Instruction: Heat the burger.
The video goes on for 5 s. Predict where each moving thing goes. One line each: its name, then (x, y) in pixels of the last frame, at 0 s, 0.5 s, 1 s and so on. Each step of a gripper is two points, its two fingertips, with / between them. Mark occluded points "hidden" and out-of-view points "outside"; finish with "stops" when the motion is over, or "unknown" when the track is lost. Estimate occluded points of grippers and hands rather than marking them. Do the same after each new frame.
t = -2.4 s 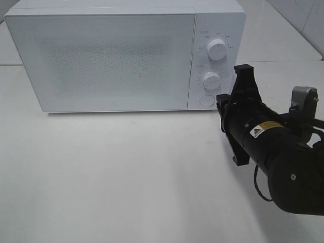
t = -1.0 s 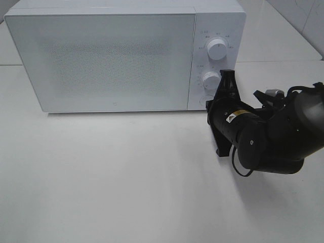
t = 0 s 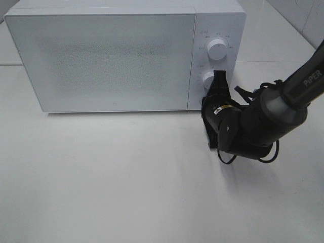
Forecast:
white microwave door: (107, 62) (107, 62) (103, 75) (89, 95) (71, 108) (68, 109) stops
right gripper: (208, 101)/(208, 104) (206, 100)/(206, 103) (206, 99)/(206, 102) (206, 98)/(206, 101) (207, 98)/(207, 102) (207, 101)/(207, 105) (181, 108)/(182, 112) (177, 121)/(180, 126) (205, 134)/(215, 140) (219, 133)/(256, 143) (208, 127)/(254, 135)

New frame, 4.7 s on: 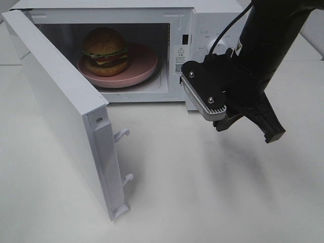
pink plate: (117, 65) (117, 65) (117, 65) (117, 65) (117, 65) (117, 65) (117, 65) (117, 65) (119, 65) (127, 65) (126, 70)
burger: (106, 52) (106, 52) (106, 52) (106, 52) (106, 52) (106, 52) (106, 52) (106, 52) (108, 52) (118, 51) (116, 55)
right gripper: (218, 130)/(271, 141) (202, 125)/(243, 131) (186, 120)/(217, 123) (169, 114)/(195, 118) (146, 105)/(168, 111) (132, 99)/(149, 105) (125, 93)/(138, 102) (125, 89)/(137, 100) (131, 85)/(141, 96) (136, 83)/(139, 89) (136, 86)/(139, 92)

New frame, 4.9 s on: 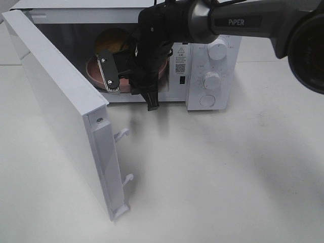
pink plate: (127, 68) (122, 77) (121, 81) (130, 86) (151, 97) (177, 111) (210, 126) (256, 134) (300, 131) (323, 129) hidden
burger: (117, 53) (110, 63) (108, 68) (117, 72) (137, 80) (162, 90) (193, 100) (236, 102) (280, 96) (304, 95) hidden
right gripper: (135, 85)/(138, 91) (141, 92)/(144, 97) (147, 96)/(149, 101) (159, 100)/(162, 105) (181, 117)/(184, 123) (206, 140)/(211, 149) (237, 163)/(243, 174) (280, 176)/(285, 188) (306, 176)/(311, 189) outside outside

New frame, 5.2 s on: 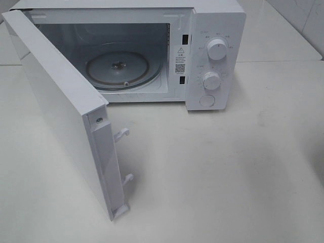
right gripper: outside outside outside outside outside (320, 199)/(309, 205) (319, 202)/(307, 208) (312, 200)/(295, 202) (303, 197)/(280, 194) (296, 195)/(268, 187) outside

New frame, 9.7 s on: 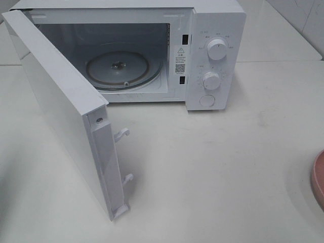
white microwave door: (68, 109) (68, 109) (68, 109) (72, 107) (89, 91) (106, 73) (107, 64) stops
left gripper: outside outside (0, 82)/(1, 86) (33, 82)/(34, 87) (69, 71)/(71, 76) (101, 58)/(104, 61) (124, 49)/(128, 51) (139, 55)/(143, 57) (145, 83)/(148, 86) (151, 112)/(154, 114) (135, 133)/(136, 136)

